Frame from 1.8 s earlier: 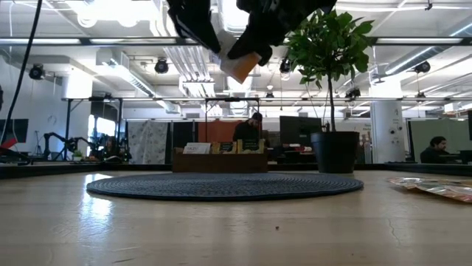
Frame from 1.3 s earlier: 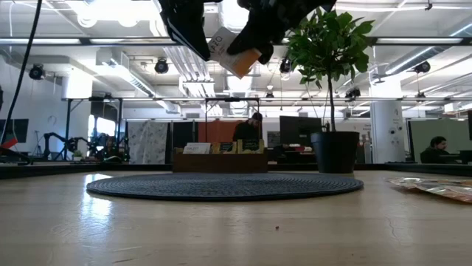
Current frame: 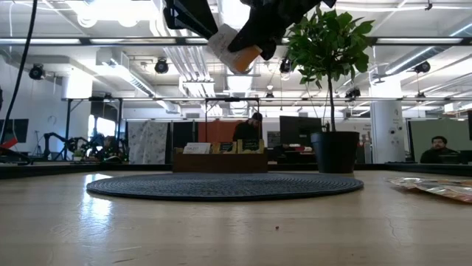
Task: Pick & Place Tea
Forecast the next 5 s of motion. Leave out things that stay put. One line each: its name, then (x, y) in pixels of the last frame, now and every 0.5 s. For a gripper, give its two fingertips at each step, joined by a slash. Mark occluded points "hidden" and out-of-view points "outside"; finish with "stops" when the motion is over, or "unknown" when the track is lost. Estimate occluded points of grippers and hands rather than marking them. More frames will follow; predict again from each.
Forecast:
white and orange Tazo tea packet: (234, 49) (231, 48) (226, 42) (219, 30) (210, 14) (206, 8) (206, 7) (206, 12) (198, 33) (200, 49) (207, 50)
robot's left gripper: (211, 38)/(213, 32) (211, 35)/(213, 28) (201, 42)/(204, 37) (198, 32)/(202, 24) (186, 15)/(188, 3) (192, 15)/(193, 3) (198, 11)/(198, 10) (198, 15)/(198, 15) (187, 39)/(187, 39) (185, 48)/(185, 48) (195, 56)/(195, 56)
robot's right gripper: (230, 50)/(230, 50) (226, 46)/(226, 46) (223, 44)/(223, 44) (215, 32)/(215, 32) (204, 12)/(204, 12) (202, 5)/(202, 5) (201, 1)/(201, 1) (203, 10)/(206, 18) (218, 23)/(222, 38) (217, 23)/(220, 40) (220, 35)/(222, 45)

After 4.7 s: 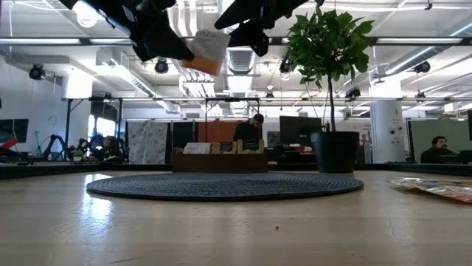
white and orange Tazo tea packet: (205, 52) (209, 49) (210, 54) (215, 59) (214, 58) (206, 69) (197, 81) (183, 97) (184, 113) (193, 131) (193, 142)
robot's left gripper: (190, 58)/(190, 58) (196, 54)/(196, 54) (196, 54)/(198, 50) (198, 45)/(201, 38) (209, 39)/(211, 30) (211, 45)/(212, 41) (207, 52)/(207, 52) (182, 84)/(182, 84) (180, 102)/(180, 102) (191, 123)/(191, 123) (192, 133)/(192, 133)
robot's right gripper: (216, 28)/(219, 44) (220, 39)/(221, 44) (222, 46)/(222, 46) (227, 53)/(227, 53) (226, 51)/(226, 51) (227, 53)/(227, 53) (227, 52)/(227, 53) (234, 42)/(239, 49) (239, 40)/(243, 47) stops

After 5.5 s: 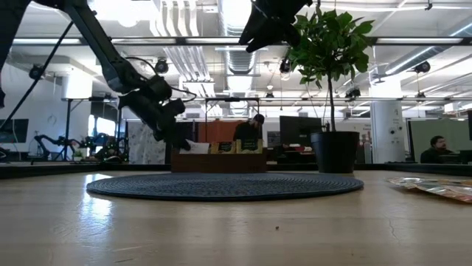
robot's left gripper: (189, 148)/(189, 148) (186, 148)/(187, 147) (183, 111)/(185, 108) (208, 76)/(208, 69) (206, 82)/(205, 72) (227, 103)/(225, 92) (284, 98)/(284, 82) (414, 138)/(432, 119) (466, 178)/outside (430, 196)/(457, 186) (421, 196)/(446, 188)
robot's right gripper: (240, 45)/(246, 51) (241, 46)/(247, 52) (262, 64)/(267, 69) (328, 99)/(329, 102) (403, 110)/(401, 116) outside outside (471, 166)/outside outside outside outside

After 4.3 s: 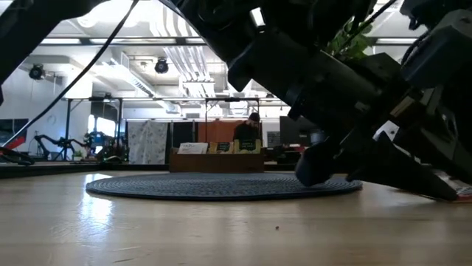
yellow and red tea packet: (461, 190) (457, 186) (457, 185) (419, 146) (329, 106) (245, 81) (210, 108) (213, 132) (219, 142) (221, 146) (223, 150)
robot's left gripper: (445, 198)/outside (422, 195)/(447, 187) (426, 198)/(452, 190) (350, 159)/(371, 153) (231, 37)/(243, 27) (155, 52)/(164, 43) (135, 68)/(142, 61) (133, 71)/(140, 64) stops
robot's right gripper: outside outside outside (433, 131)/(433, 131) (334, 64)/(334, 64) (260, 72)/(260, 72) (215, 99)/(215, 99) (218, 127)/(218, 127) (225, 136)/(225, 136) (231, 144)/(231, 144) (226, 142)/(227, 142)

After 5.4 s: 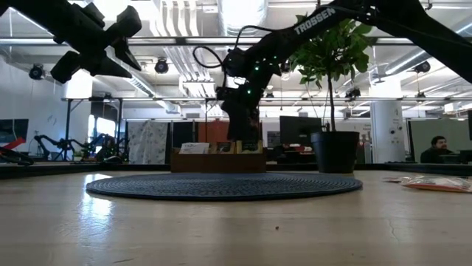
yellow and red tea packet: (440, 185) (440, 185) (440, 185) (440, 185) (440, 185) (438, 185) (430, 184) (416, 171) (370, 133) (328, 153) (319, 180)
robot's left gripper: (132, 74)/(141, 68) (133, 82)/(141, 76) (164, 86)/(169, 77) (226, 89)/(231, 78) (315, 112)/(323, 100) (385, 143)/(398, 134) (385, 176)/(399, 169) (381, 177)/(396, 171) (337, 114)/(349, 109) (237, 54)/(246, 49) (196, 64)/(203, 54)
robot's right gripper: (227, 139)/(228, 139) (231, 107)/(231, 107) (309, 112)/(309, 114) (420, 127)/(421, 132) (467, 146)/outside (466, 170)/outside (458, 172)/(468, 186) (444, 166)/(444, 167) (400, 123)/(400, 123) (320, 78)/(320, 78) (292, 100)/(292, 100)

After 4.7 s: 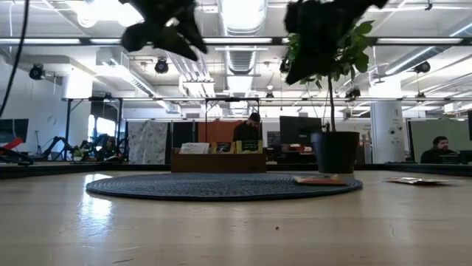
yellow and red tea packet: (319, 180) (319, 180) (320, 180) (322, 177) (316, 176) (315, 174) (313, 171) (295, 142) (245, 116) (221, 131) (222, 143)
robot's left gripper: (201, 57)/(210, 51) (229, 71)/(235, 58) (290, 144)/(301, 135) (300, 178)/(311, 173) (293, 185)/(303, 180) (292, 185)/(303, 180) (295, 182)/(307, 177) (272, 125)/(283, 119) (188, 47)/(197, 41) (146, 39)/(153, 33) (134, 48)/(142, 42)
robot's right gripper: (291, 82)/(291, 82) (318, 117)/(318, 117) (337, 147)/(337, 147) (335, 148)/(337, 154) (337, 162)/(342, 169) (328, 166)/(334, 173) (320, 167)/(321, 169) (303, 136)/(303, 136) (247, 96)/(247, 96) (218, 117)/(218, 117) (219, 135)/(219, 135)

